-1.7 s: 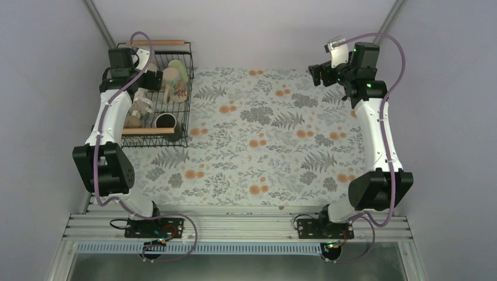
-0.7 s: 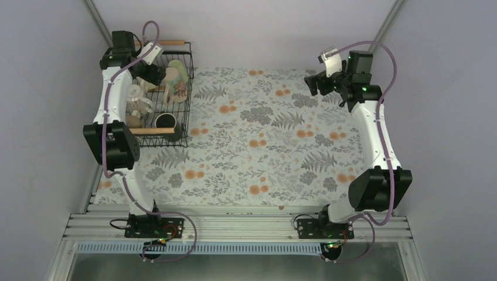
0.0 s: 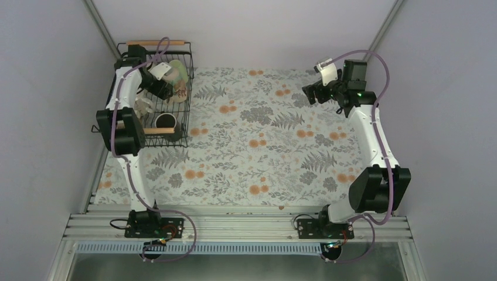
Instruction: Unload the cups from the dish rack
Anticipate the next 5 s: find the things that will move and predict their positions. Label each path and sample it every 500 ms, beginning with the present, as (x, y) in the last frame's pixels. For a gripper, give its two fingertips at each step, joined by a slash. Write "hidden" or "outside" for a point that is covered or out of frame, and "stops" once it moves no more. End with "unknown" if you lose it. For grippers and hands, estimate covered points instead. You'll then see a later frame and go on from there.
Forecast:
cream and teal patterned mug: (175, 85) (175, 85) (175, 85) (182, 79) (218, 60) (249, 47) (265, 53) (276, 59) (285, 63) (294, 66) (319, 84)
robot's left gripper: (157, 86)/(173, 95) (165, 89)/(176, 95) (171, 95)/(173, 96) (164, 85)/(167, 87) (185, 51)/(188, 54) (239, 56)/(242, 59) (259, 66)/(261, 69) (266, 72)/(267, 75) (266, 69)/(269, 76) (245, 62)/(252, 79) (209, 45)/(218, 67)
robot's right gripper: (303, 89)/(324, 77) (302, 92)/(324, 81) (302, 92)/(324, 80) (301, 83)/(321, 71) (288, 80)/(300, 66) (286, 77)/(284, 66) (287, 71)/(284, 59) (281, 70)/(278, 63) (280, 69)/(279, 67) (293, 69)/(294, 68) (318, 83)/(319, 83)

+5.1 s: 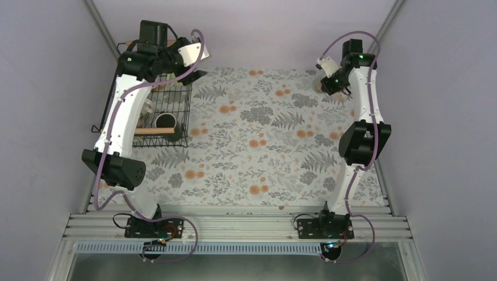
cream and teal patterned mug: (327, 85) (338, 99) (347, 103) stops
robot's left gripper: (196, 50)/(205, 73) (138, 51)/(153, 75) (133, 56)/(148, 79) (136, 59)/(150, 81) (153, 73)/(166, 93) (158, 65)/(174, 79) (159, 70)/(176, 82) (164, 76)/(180, 87) (169, 78)/(179, 85) (171, 80)/(173, 82) (169, 82)/(171, 83)
robot's right gripper: (323, 89)/(325, 88) (334, 110)/(335, 109) (344, 111)/(346, 110) (341, 106)/(356, 97) (344, 75)/(368, 60) (312, 65)/(335, 49) (306, 74)/(328, 59) (304, 75)/(326, 61) (303, 76)/(324, 61) (301, 77)/(322, 62) (296, 78)/(316, 63)

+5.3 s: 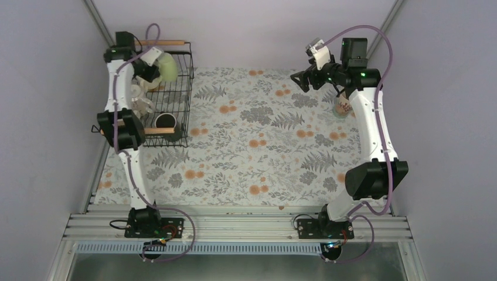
light green mug: (167, 68) (173, 22) (236, 42) (255, 43) (269, 51) (274, 52) (278, 59) (293, 76) (308, 93) (313, 97) (315, 99)
robot's left gripper: (157, 73)/(159, 75) (159, 33)/(161, 35) (220, 53)/(221, 55) (241, 55)/(242, 57) (254, 61)/(254, 64) (260, 65)/(261, 67) (263, 71)/(263, 73) (235, 52)/(245, 76) (189, 45)/(204, 72) (161, 59)/(175, 84) (159, 63)/(172, 89)
robot's right gripper: (291, 77)/(310, 62) (280, 79)/(284, 60) (276, 72)/(272, 58) (273, 71)/(268, 58) (271, 70)/(267, 58) (272, 69)/(270, 64) (272, 71)/(271, 68) (275, 63)/(276, 63) (294, 97)/(295, 96) (304, 103)/(305, 102) (306, 106)/(307, 105)

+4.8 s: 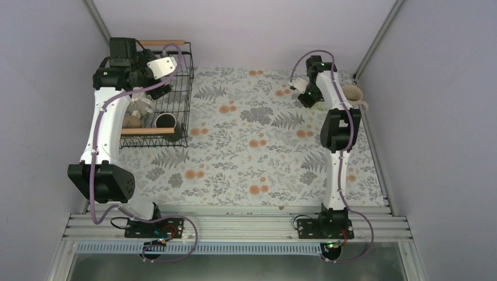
black mug: (168, 127) (168, 127) (168, 127) (168, 127) (168, 127) (168, 127) (168, 126) (168, 121) (167, 116) (169, 108) (171, 104)
robot's left gripper: (157, 61)/(171, 86) (161, 68)/(173, 93) (163, 72)/(175, 97) (163, 75)/(173, 100) (158, 80)/(167, 103) (157, 88)/(165, 109) (160, 94)/(167, 113) (163, 91)/(169, 111) (162, 89)/(168, 108) (163, 74)/(170, 94) (161, 67)/(170, 87)
robot's right gripper: (306, 106)/(307, 105) (305, 108)/(306, 107) (301, 108)/(311, 99) (303, 88)/(318, 73) (275, 91)/(289, 73) (272, 92)/(286, 74) (272, 92)/(286, 74) (271, 93)/(285, 75) (271, 94)/(284, 76) (270, 97)/(283, 79) (268, 97)/(282, 79)

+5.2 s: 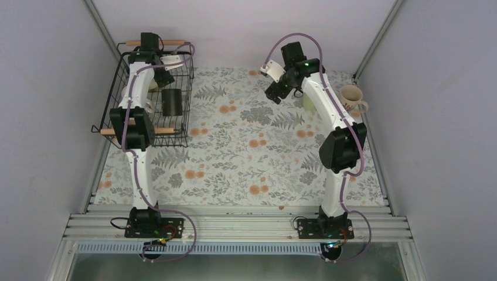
black mug: (172, 102) (176, 99) (178, 97) (178, 97) (178, 97) (177, 94) (172, 87) (166, 80) (196, 37) (247, 80) (254, 112)
robot's left gripper: (159, 60)/(169, 81) (157, 59)/(167, 80) (160, 82)/(170, 103) (167, 81)/(177, 101) (170, 83)/(179, 103) (172, 84)/(180, 98) (171, 81)/(172, 82) (162, 74)/(162, 75) (186, 25)/(187, 27) (240, 69)/(240, 70) (250, 102)/(250, 103)
robot's right gripper: (268, 98)/(281, 80) (267, 100)/(281, 83) (266, 101)/(279, 84) (265, 101)/(279, 84) (264, 103)/(278, 87) (264, 103)/(278, 87) (264, 103)/(278, 87) (266, 101)/(280, 85) (289, 85)/(308, 69) (306, 88)/(326, 73) (302, 101)/(320, 87)

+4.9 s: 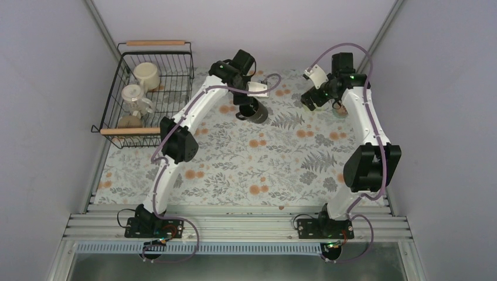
black mug: (254, 112) (251, 116) (249, 120) (249, 120) (249, 120) (249, 120) (250, 120) (255, 117) (262, 111) (266, 107) (271, 102)
robot's left gripper: (251, 98)/(251, 100) (245, 109)/(245, 110) (249, 100)/(248, 114) (248, 71)/(249, 96) (170, 13)/(188, 43) (122, 42)/(142, 66) (120, 56)/(138, 77) (128, 73)/(138, 94) (146, 78)/(150, 99) (146, 85)/(146, 106) (150, 92)/(146, 110)
robot's right gripper: (302, 101)/(320, 87) (299, 105)/(316, 91) (298, 108)/(314, 93) (290, 108)/(305, 94) (259, 106)/(268, 93) (251, 113)/(259, 102) (254, 112)/(256, 109) (259, 108)/(260, 107) (269, 101)/(270, 100) (275, 96)/(276, 94) (278, 94)/(279, 93)

